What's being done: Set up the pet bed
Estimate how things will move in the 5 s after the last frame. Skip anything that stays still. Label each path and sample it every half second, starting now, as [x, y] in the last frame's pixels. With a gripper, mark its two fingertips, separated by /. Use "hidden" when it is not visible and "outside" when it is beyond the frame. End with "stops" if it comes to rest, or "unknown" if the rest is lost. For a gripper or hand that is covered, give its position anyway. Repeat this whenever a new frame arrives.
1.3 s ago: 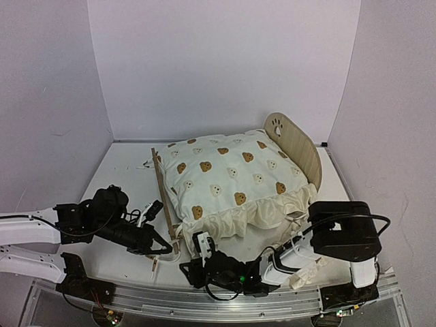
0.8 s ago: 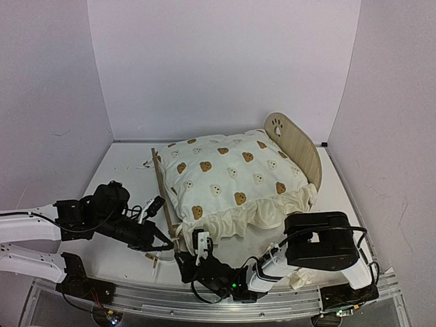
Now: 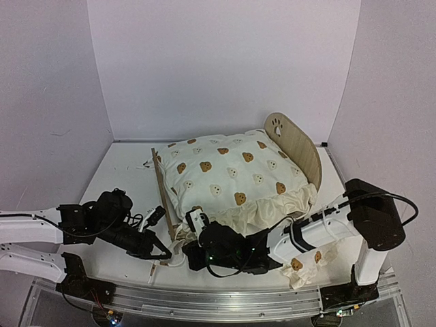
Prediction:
robot's left gripper: [170, 256]/[170, 256] [171, 259]/[173, 259] [163, 230]/[171, 233] [176, 219]/[182, 224] [180, 221]/[186, 227] [186, 222]/[189, 226] [184, 225]/[184, 226] [184, 228]/[184, 228] [182, 226]/[182, 226] [169, 215]/[175, 221] [170, 211]/[170, 220]
robot's right gripper: [184, 248]/[184, 248] [183, 243]/[184, 243] [183, 240]/[183, 240] [183, 232]/[185, 232] [185, 234]/[188, 232] [188, 233]/[190, 231] [185, 229]/[185, 229] [180, 230]/[180, 230] [178, 228]/[178, 228] [177, 227]/[178, 227] [174, 226]/[175, 226]

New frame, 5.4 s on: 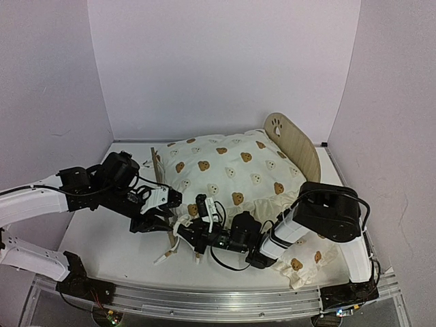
robot's left gripper: [173, 216]/[172, 229] [173, 219]/[171, 232] [175, 219]/[174, 229] [176, 223]/[175, 231] [173, 228]/[173, 229] [166, 229]/[166, 230] [167, 229]/[167, 229] [166, 227]/[167, 228] [165, 217]/[166, 218] [149, 210]/[150, 210] [143, 216]/[143, 215]
robot's right gripper: [174, 226]/[175, 225] [174, 228]/[174, 226] [174, 228]/[174, 227] [175, 227]/[175, 226] [175, 228]/[176, 226] [183, 238]/[188, 232] [183, 246]/[190, 239] [173, 249]/[181, 246] [176, 240]/[176, 240] [172, 235]/[172, 235] [173, 236]/[173, 236]

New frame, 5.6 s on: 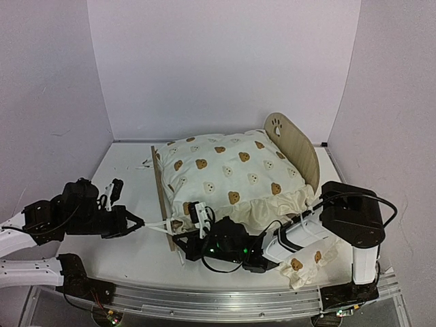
robot's left gripper: [141, 222]/[141, 222] [144, 204]/[145, 204] [145, 204]/[146, 204] [148, 200]/[149, 200] [153, 205]/[153, 205] [153, 205]/[153, 205] [154, 206]/[154, 206] [153, 206]/[154, 206] [153, 206]/[153, 206] [148, 203]/[149, 203] [145, 195]/[145, 195]
robot's right gripper: [175, 238]/[176, 238] [175, 239]/[177, 238] [184, 255]/[193, 249] [177, 240]/[186, 234] [161, 228]/[166, 225] [176, 230]/[181, 228] [171, 228]/[175, 224] [167, 226]/[172, 221] [161, 224]/[166, 219] [166, 229]/[167, 228] [168, 237]/[169, 237]

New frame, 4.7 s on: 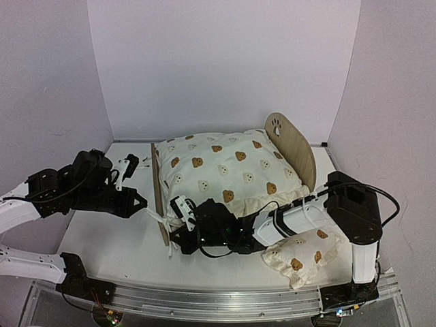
robot's left gripper: [145, 203]/[145, 203] [157, 190]/[157, 190] [138, 200]/[138, 200] [130, 221]/[142, 212] [153, 241]/[164, 233] [158, 235]/[166, 232] [154, 228]/[155, 228] [126, 220]/[126, 219] [122, 229]/[122, 228] [126, 223]/[126, 223] [107, 223]/[123, 212]
robot's right gripper: [170, 238]/[171, 237] [168, 234]/[169, 234] [171, 236]/[171, 236] [175, 243]/[176, 242] [175, 243]/[176, 243] [175, 244]/[176, 243] [175, 245]/[175, 244] [178, 247]/[178, 247] [175, 250]/[175, 250] [183, 249]/[183, 248] [205, 256]/[223, 242]

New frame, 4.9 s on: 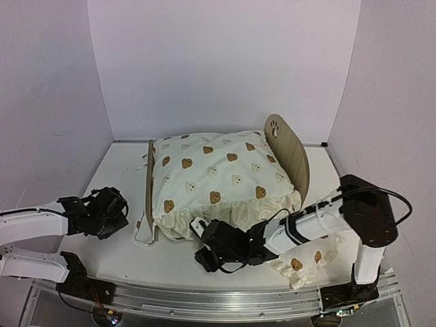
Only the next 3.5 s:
wooden pet bed frame: [228, 181] [228, 181] [228, 181] [204, 179] [186, 180] [181, 181] stops
bear-print mattress with ties: [219, 183] [219, 183] [219, 183] [199, 183] [182, 185] [178, 186] stops
small ruffled bear-print pillow: [303, 253] [303, 253] [303, 253] [303, 253] [306, 251] [298, 165] [213, 159] [227, 156]
robot's left gripper: [111, 225]/[123, 218] [112, 181]/[132, 168] [139, 184]/[156, 181] [123, 183]/[131, 181] [95, 183]/[111, 183] [88, 150]/[109, 144] [95, 150]/[114, 143] [98, 153]/[116, 146]
robot's right gripper: [196, 258]/[210, 248] [268, 217]/[299, 210] [311, 226]/[340, 232] [292, 233]/[318, 247] [294, 242]/[309, 250] [299, 165]/[301, 165] [205, 144]/[206, 143] [226, 145]/[228, 144]

